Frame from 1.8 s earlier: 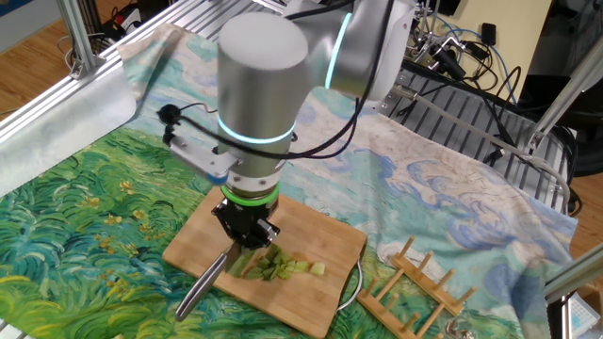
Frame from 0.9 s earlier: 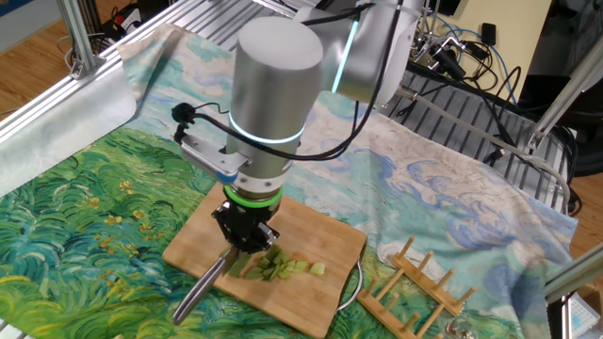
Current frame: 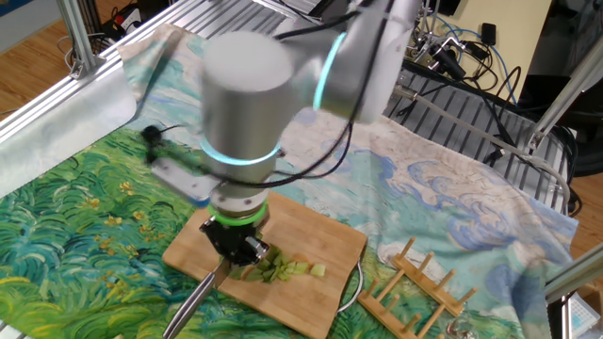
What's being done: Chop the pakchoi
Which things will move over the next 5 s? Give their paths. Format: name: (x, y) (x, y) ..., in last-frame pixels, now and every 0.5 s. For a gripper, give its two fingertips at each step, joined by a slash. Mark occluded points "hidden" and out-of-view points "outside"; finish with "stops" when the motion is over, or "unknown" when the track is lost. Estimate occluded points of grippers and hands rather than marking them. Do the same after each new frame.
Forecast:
steel kitchen knife: (220, 273) (221, 273) (222, 272) (225, 268) (233, 261) (237, 255) (240, 256) (239, 259) (233, 256) (225, 252) (222, 253)
gripper: (234, 266)/(233, 265) (236, 265)/(235, 264) (238, 263)/(238, 262) (241, 259)/(241, 259) (245, 255)/(244, 254) (251, 249)/(251, 248) (253, 253)/(252, 253) (254, 253)/(253, 252) (251, 248)/(250, 248) (237, 243)/(236, 243) (236, 243)/(236, 242)

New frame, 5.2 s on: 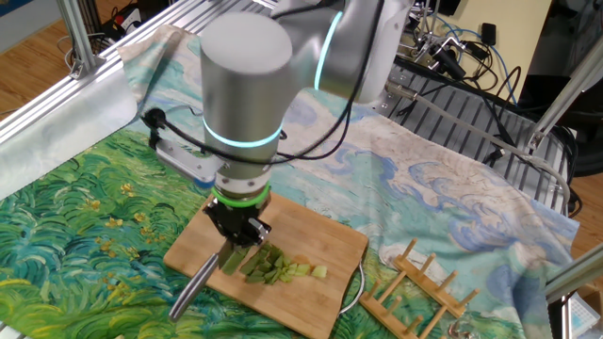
steel kitchen knife: (222, 254) (227, 250) (231, 246) (235, 244) (229, 253) (228, 256) (228, 259) (227, 261) (232, 256) (234, 251) (235, 249)
gripper: (236, 247)/(236, 247) (237, 249)/(236, 249) (243, 244)/(242, 243) (246, 242)/(245, 241) (242, 249)/(242, 248) (237, 255)/(237, 255) (235, 259)/(235, 259) (242, 253)/(241, 253) (244, 252)/(244, 251) (248, 247)/(247, 247) (249, 243)/(249, 243)

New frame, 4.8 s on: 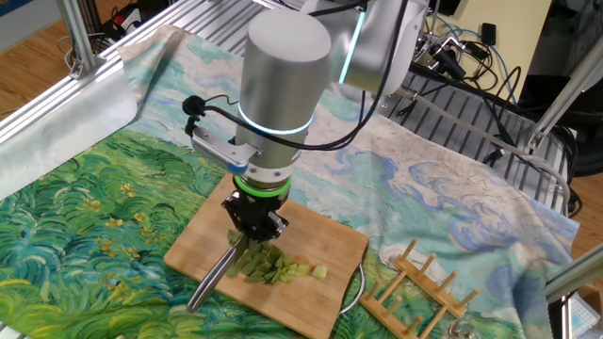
steel kitchen knife: (237, 247) (232, 253) (229, 257) (226, 259) (223, 263) (219, 269) (220, 269) (221, 269) (226, 264) (231, 259) (230, 256)
gripper: (250, 242)/(250, 242) (247, 244)/(246, 244) (241, 249)/(241, 249) (239, 251)/(239, 250) (236, 255)/(235, 255) (236, 259)/(235, 259) (236, 260)/(236, 260) (240, 258)/(239, 257) (242, 255)/(242, 255) (249, 248)/(248, 248) (249, 246)/(248, 245)

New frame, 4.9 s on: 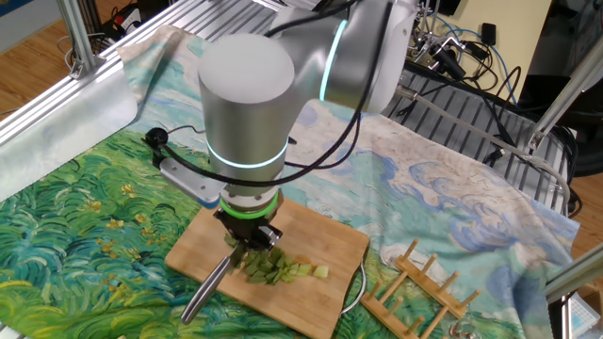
steel kitchen knife: (232, 257) (225, 254) (220, 250) (219, 247) (220, 248) (222, 250) (226, 245) (229, 241) (223, 253) (219, 261) (223, 256)
gripper: (249, 246)/(249, 246) (245, 240)/(244, 240) (234, 239)/(234, 239) (232, 238)/(231, 237) (233, 245)/(232, 244) (233, 245)/(233, 244) (236, 241)/(236, 241) (240, 238)/(240, 238) (236, 246)/(235, 246) (230, 256)/(229, 256) (238, 248)/(238, 247)

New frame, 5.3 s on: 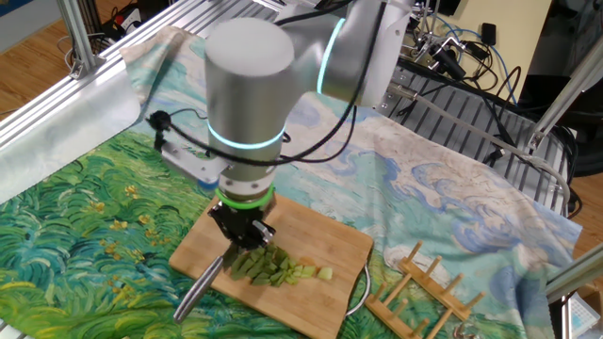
steel kitchen knife: (226, 256) (236, 254) (248, 251) (275, 255) (299, 255) (304, 254) (306, 256) (308, 253) (310, 252) (335, 257) (367, 264)
gripper: (243, 249)/(243, 249) (247, 242)/(246, 242) (264, 241)/(264, 241) (294, 245)/(293, 245) (319, 247)/(319, 246) (320, 246)/(320, 246) (320, 247)/(320, 247) (321, 246)/(320, 246) (326, 247)/(326, 246) (360, 252)/(359, 251) (390, 260)/(389, 259)

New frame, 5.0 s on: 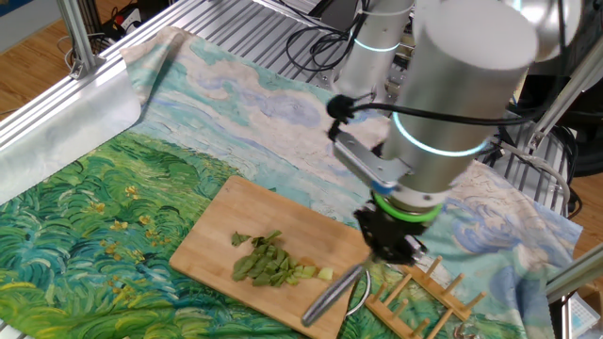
steel kitchen knife: (367, 264) (388, 273) (400, 285) (401, 290) (400, 292) (397, 295) (394, 298) (392, 299) (390, 299) (385, 297) (385, 297)
gripper: (386, 259)/(385, 258) (406, 268)/(405, 267) (412, 274)/(411, 273) (412, 280)/(412, 280) (411, 282)/(411, 282) (404, 286)/(404, 285) (401, 289)/(400, 289) (400, 292)/(399, 291) (401, 292)/(398, 289) (409, 294)/(395, 281) (408, 273)/(400, 265)

